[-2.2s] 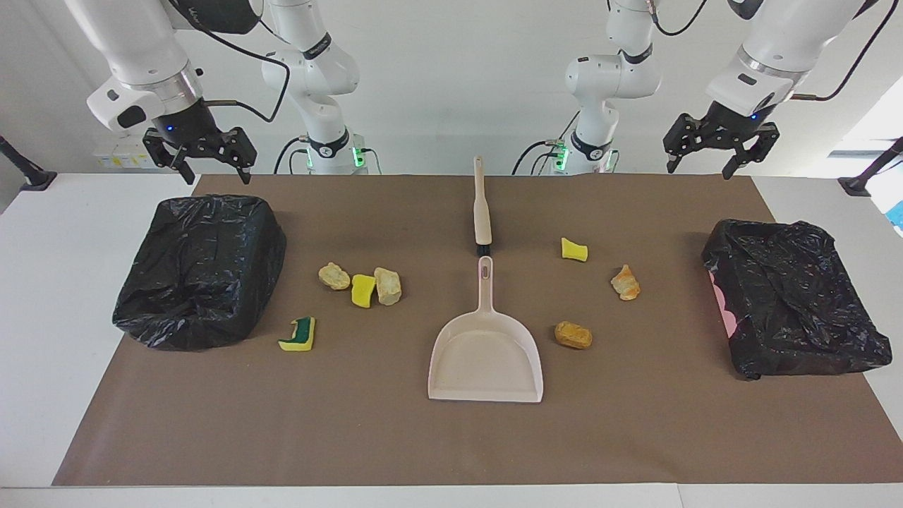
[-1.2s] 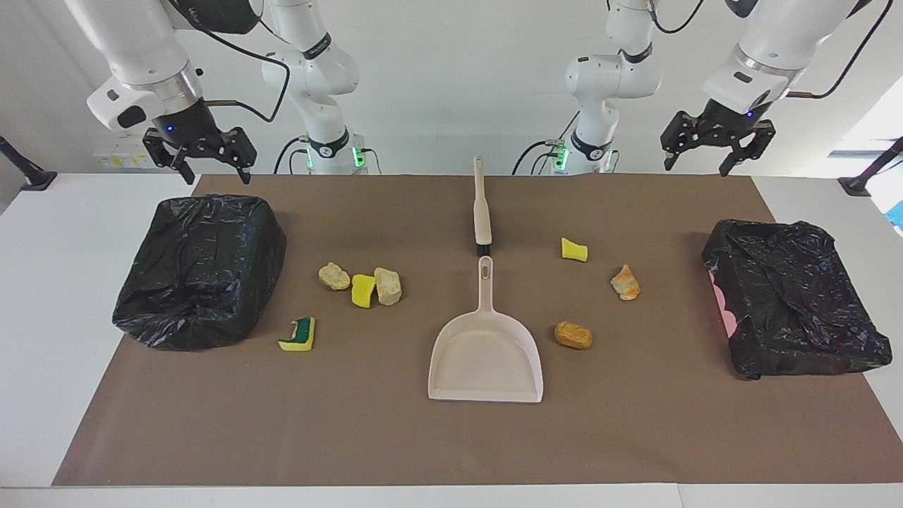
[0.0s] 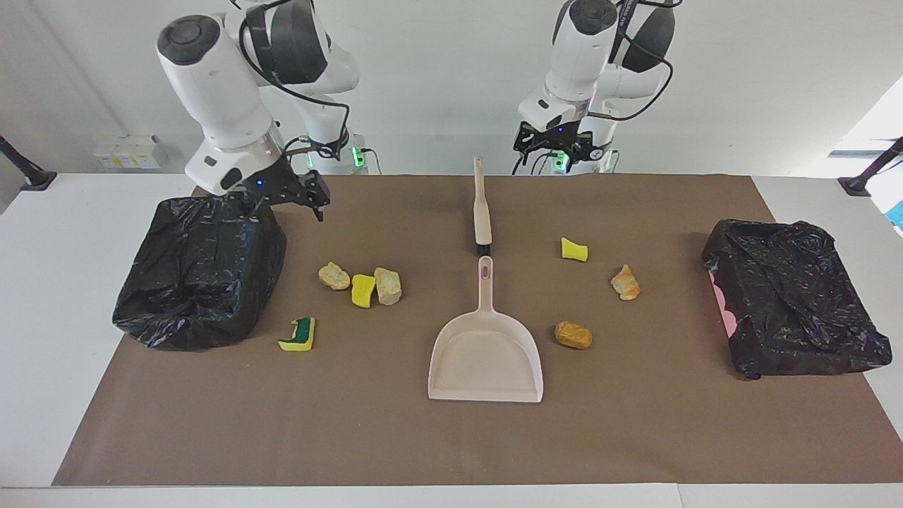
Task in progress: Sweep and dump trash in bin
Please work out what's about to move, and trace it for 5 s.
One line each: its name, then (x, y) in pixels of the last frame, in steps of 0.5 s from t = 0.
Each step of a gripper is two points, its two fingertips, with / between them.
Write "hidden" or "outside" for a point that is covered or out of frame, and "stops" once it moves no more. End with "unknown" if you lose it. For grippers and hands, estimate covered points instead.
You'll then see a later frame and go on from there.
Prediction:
beige dustpan: (485, 349) (485, 349) (485, 349) (485, 349) (485, 349) (485, 349) (485, 348) (484, 347) (481, 346) (483, 342) (467, 329)
beige hand brush: (481, 210) (481, 210) (481, 210) (481, 210) hidden (501, 210) (547, 215) (596, 221) (608, 231) (606, 245) (599, 255)
croissant piece: (625, 284) (625, 284) (625, 284) (625, 284) (625, 284) (625, 284) (625, 284) (625, 284) (623, 284) (604, 290) (593, 298)
robot's left gripper: (528, 163)/(568, 169) (491, 167)/(527, 173) (465, 171)/(497, 173) (468, 180)/(491, 182) (475, 182)/(485, 183) (484, 180)/(493, 180) (533, 176)/(542, 174) (570, 190)/(578, 186) (578, 204)/(586, 200) (578, 218)/(586, 214) (571, 230)/(580, 227)
robot's right gripper: (269, 226)/(318, 218) (343, 274)/(389, 267) (398, 288)/(443, 285) (440, 294)/(483, 294) (459, 292)/(501, 293) (459, 297)/(497, 298) (473, 295)/(485, 296) (468, 294)/(490, 295) (474, 294)/(487, 294) (466, 287)/(479, 286) (424, 279)/(437, 274)

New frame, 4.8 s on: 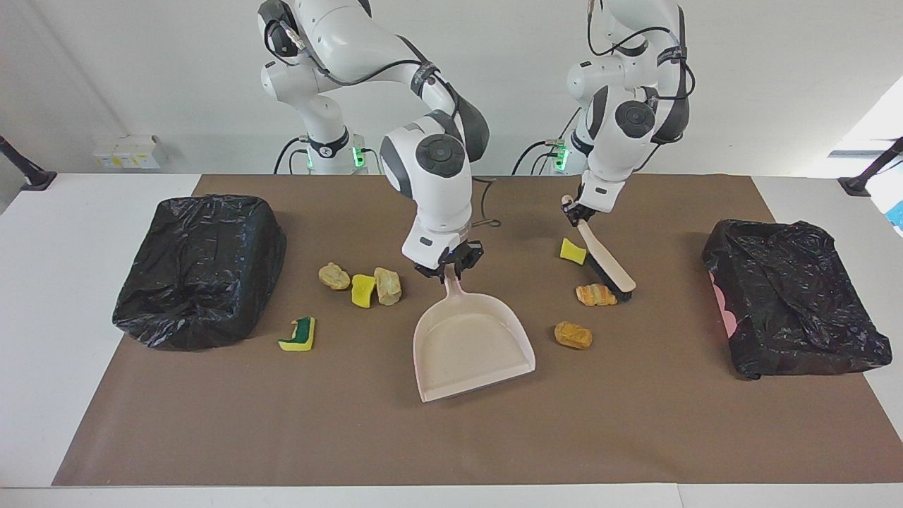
beige dustpan: (470, 337) (463, 321) (457, 304) (460, 301) (457, 295) stops
beige hand brush: (601, 253) (597, 257) (591, 230) (576, 227) (564, 244) (552, 261) (559, 261) (582, 277) (592, 288) (602, 298) (567, 290)
small yellow sponge with green backing: (573, 251) (570, 253) (570, 253) (570, 253) (561, 262) (543, 281) (540, 284) (561, 299) (571, 295) (580, 290) (549, 282)
croissant piece: (595, 295) (590, 300) (590, 301) (590, 301) (590, 303) (588, 313) (588, 315) (582, 317) (581, 317) (581, 316) (556, 307)
brown bread roll: (573, 334) (573, 334) (573, 334) (573, 334) (573, 334) (573, 334) (573, 334) (573, 334) (572, 334) (571, 334) (538, 327)
robot's left gripper: (574, 225)/(583, 222) (571, 225)/(579, 222) (558, 205)/(565, 199) (540, 210)/(545, 203) (526, 233)/(531, 226) (520, 237)/(527, 233) (530, 227)/(539, 224) (561, 241)/(570, 239) (593, 254)/(603, 254) (593, 262)/(604, 263) (570, 257)/(580, 258)
robot's right gripper: (442, 281)/(455, 278) (413, 284)/(422, 275) (405, 287)/(409, 277) stops

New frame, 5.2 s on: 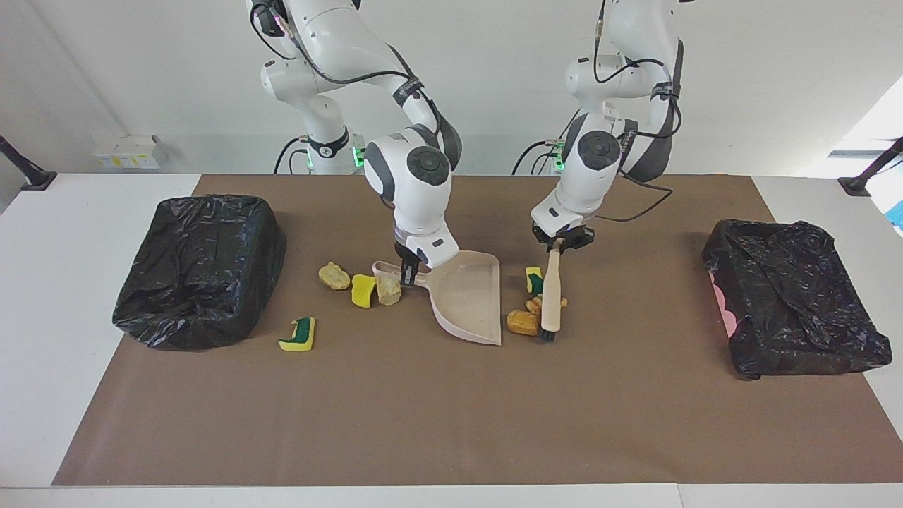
beige dustpan: (457, 294) (457, 294) (455, 294) (449, 297) (429, 294) (383, 281) (317, 264) (230, 243) (175, 230) (142, 217) (146, 206)
beige hand brush: (552, 286) (495, 263) (489, 261) (504, 266) (523, 264) (518, 240) (500, 205) (495, 200) stops
small yellow sponge with green backing: (535, 279) (474, 259) (459, 267) (460, 291) (451, 302) (408, 289) (343, 270) (254, 249) (205, 240) (191, 233) (231, 229)
croissant piece: (545, 303) (485, 283) (465, 283) (462, 284) (446, 278) (402, 263) (341, 245) (260, 225) (212, 218) (186, 211) (199, 207)
brown bread roll: (523, 323) (452, 297) (449, 296) (443, 298) (422, 296) (375, 284) (308, 267) (222, 244) (176, 232) (167, 231) (214, 246)
robot's left gripper: (550, 251)/(560, 252) (495, 226)/(504, 228) (474, 220)/(484, 221) (491, 227)/(500, 227) (506, 230)/(516, 229) (506, 207)/(516, 205) (485, 176)/(494, 175) (481, 173)/(490, 172) (483, 173)/(493, 173) (475, 178)/(506, 179) (512, 219)/(552, 220)
robot's right gripper: (406, 287)/(408, 276) (406, 286)/(408, 275) (405, 286)/(408, 275) (399, 288)/(402, 277) (381, 287)/(384, 276) (326, 279)/(329, 266) (251, 255)/(257, 242) (163, 229)/(170, 216) (88, 207)/(98, 196) (68, 188)/(76, 176) (72, 178)/(79, 167)

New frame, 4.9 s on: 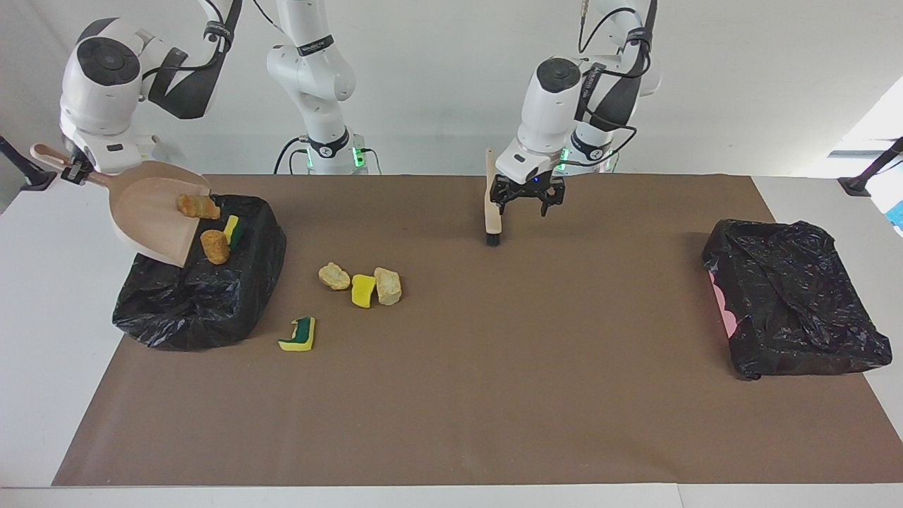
beige dustpan: (148, 207) (134, 202) (162, 219) (224, 243) (312, 277) (385, 311) (437, 331) (474, 344) stops
croissant piece: (198, 206) (203, 212) (227, 214) hidden (231, 216) stops
brown bread roll: (214, 246) (213, 246) (224, 250) (233, 254) stops
robot's left gripper: (502, 212)/(541, 213) (571, 211)/(617, 215) (639, 172)/(692, 176) (659, 169)/(712, 172) (676, 169)/(727, 173) (678, 168)/(729, 172) (678, 167)/(729, 171) (678, 168)/(729, 172) (678, 177)/(729, 181) (677, 177)/(729, 182) (663, 190)/(716, 196)
robot's right gripper: (77, 180)/(84, 169) (60, 171)/(68, 160) (87, 189)/(94, 178) (148, 217)/(156, 207) (262, 243)/(272, 234) (347, 270)/(359, 263) (418, 275)/(432, 273) (467, 291)/(480, 291) (467, 282)/(500, 282) (469, 234)/(507, 233) (475, 196)/(510, 196)

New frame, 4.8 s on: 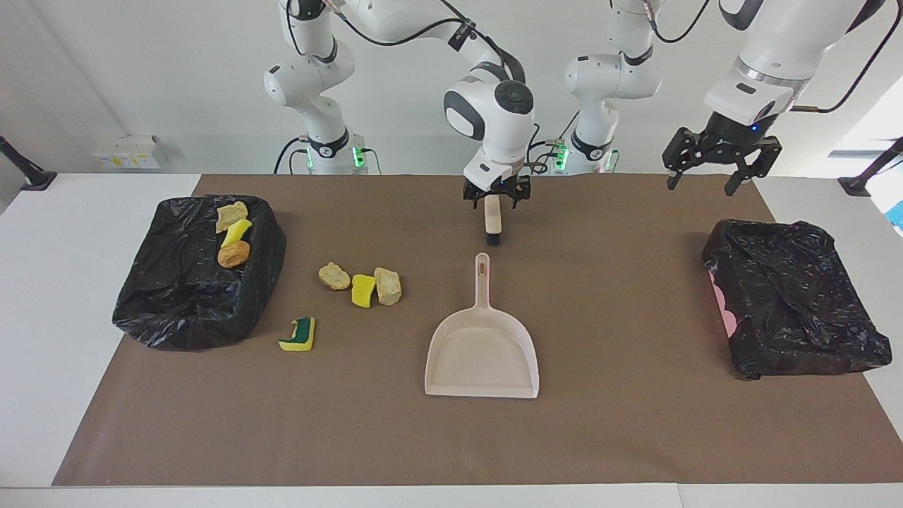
beige dustpan: (481, 344) (481, 344) (481, 344) (481, 344) (481, 345) (481, 347) (497, 339) (503, 319) (496, 303) (487, 290) (485, 286)
beige hand brush: (492, 200) (492, 200) (492, 200) (492, 200) hidden (442, 210) (373, 242) (301, 275) (312, 288) (343, 297) (406, 291)
green and yellow sponge: (298, 334) (298, 334) (298, 334) (298, 334) (298, 334) (298, 334) (298, 334) (298, 334) (325, 330) (359, 324) (429, 315)
yellow sponge piece: (363, 289) (363, 289) (363, 289) (363, 289) (363, 289) (363, 289) (363, 289) (363, 289) (363, 289) (363, 289) (403, 276)
pale bread chunk: (388, 285) (388, 285) (388, 285) (388, 285) (388, 285) (388, 285) (388, 285) (388, 285) (388, 285) (388, 285) (416, 282)
robot's left gripper: (675, 185)/(728, 190) (598, 209)/(648, 217) (513, 240)/(556, 248) (470, 267)/(509, 273) (470, 285)/(505, 288) (481, 290)/(493, 292) (512, 281)/(525, 285) (550, 269)/(559, 277) (544, 263)/(549, 273) (538, 259)/(543, 269) (538, 259)/(542, 268)
robot's right gripper: (476, 207)/(511, 207) (474, 177)/(507, 176) (475, 171)/(498, 172) (480, 178)/(493, 178) (484, 179)/(493, 179) (447, 180)/(457, 181) (384, 205)/(394, 207) (303, 235)/(314, 237) (283, 267)/(294, 269) (326, 267)/(337, 267) (390, 256)/(400, 254)

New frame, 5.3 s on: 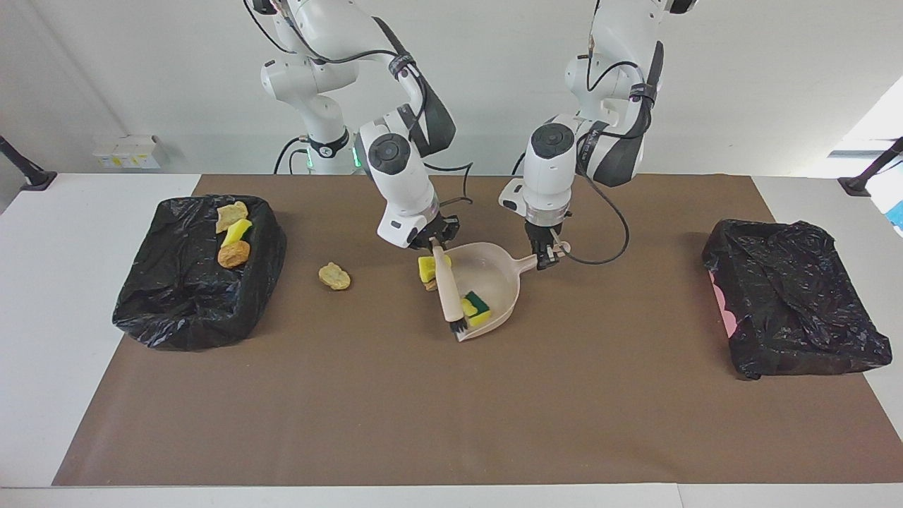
beige dustpan: (485, 286) (485, 286) (487, 281) (488, 277) (488, 277) (488, 277) (489, 277) (494, 279) (520, 285) (589, 276) (631, 268)
beige hand brush: (447, 285) (446, 281) (369, 277) (308, 257) (334, 255) (368, 255) (434, 260) (446, 264) (402, 255) (435, 235) (464, 222)
green and yellow sponge: (474, 309) (491, 301) (490, 297) (491, 292) (491, 292) (491, 292) (492, 292) (502, 295) (528, 303) (598, 295) (642, 288)
yellow sponge piece: (433, 267) (432, 268) (433, 264) (433, 263) (433, 262) (433, 262) (460, 262) (484, 267) (511, 274) (579, 264) (619, 255)
pale oval bread scrap: (334, 277) (334, 277) (334, 277) (334, 277) (360, 279) (389, 282) (456, 289) (478, 297) (506, 305) (572, 296) (614, 288)
pale bread chunk: (436, 279) (436, 279) (437, 278) (439, 275) (439, 275) (439, 275) (457, 275) (481, 283) (508, 289) (573, 279) (612, 270)
robot's left gripper: (538, 259)/(542, 269) (538, 259)/(542, 269) (538, 258)/(542, 268) (540, 255)/(544, 264) (540, 254)/(544, 264) (541, 255)/(545, 264) (541, 255)/(545, 265) (544, 256)/(548, 266) (575, 266)/(579, 276) (645, 256)/(650, 267) (741, 234)/(750, 244)
robot's right gripper: (431, 251)/(441, 248) (433, 245)/(443, 242) (365, 240)/(376, 239) (311, 218)/(322, 220) (317, 210)/(326, 211) (370, 222)/(380, 223) (442, 227)/(451, 226) (446, 227)/(456, 227) (400, 216)/(410, 216) (427, 199)/(437, 198) (471, 182)/(481, 182)

